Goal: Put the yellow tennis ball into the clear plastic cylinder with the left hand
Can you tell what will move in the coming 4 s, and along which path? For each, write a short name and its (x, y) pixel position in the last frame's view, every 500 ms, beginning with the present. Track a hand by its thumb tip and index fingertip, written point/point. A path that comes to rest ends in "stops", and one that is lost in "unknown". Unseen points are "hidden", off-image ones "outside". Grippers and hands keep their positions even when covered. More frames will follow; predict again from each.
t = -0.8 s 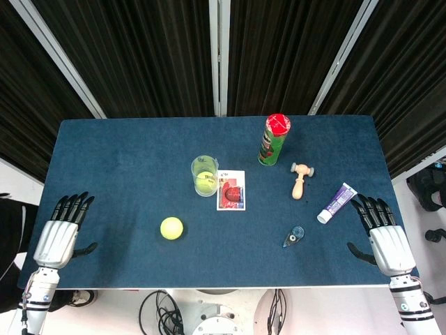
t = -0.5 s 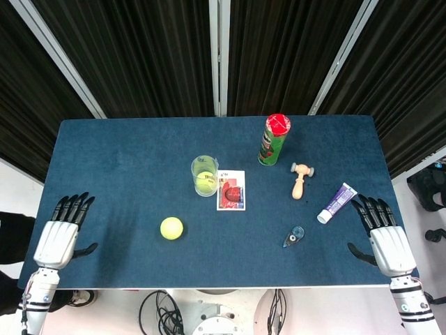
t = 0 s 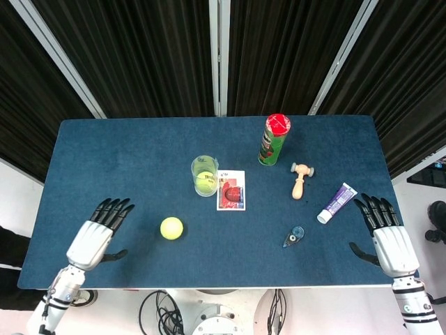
yellow tennis ball: (171, 228) (171, 228) (171, 229) (169, 225) (175, 200) (191, 173) (201, 166) (204, 171) (205, 173)
left robot hand: (128, 251)/(135, 205) (152, 249)/(168, 206) (169, 246)/(186, 213) (172, 238)/(181, 217) (178, 213)/(187, 190) (196, 187)/(204, 163) (207, 179)/(216, 156) (202, 174)/(215, 142) (132, 207)/(135, 162)

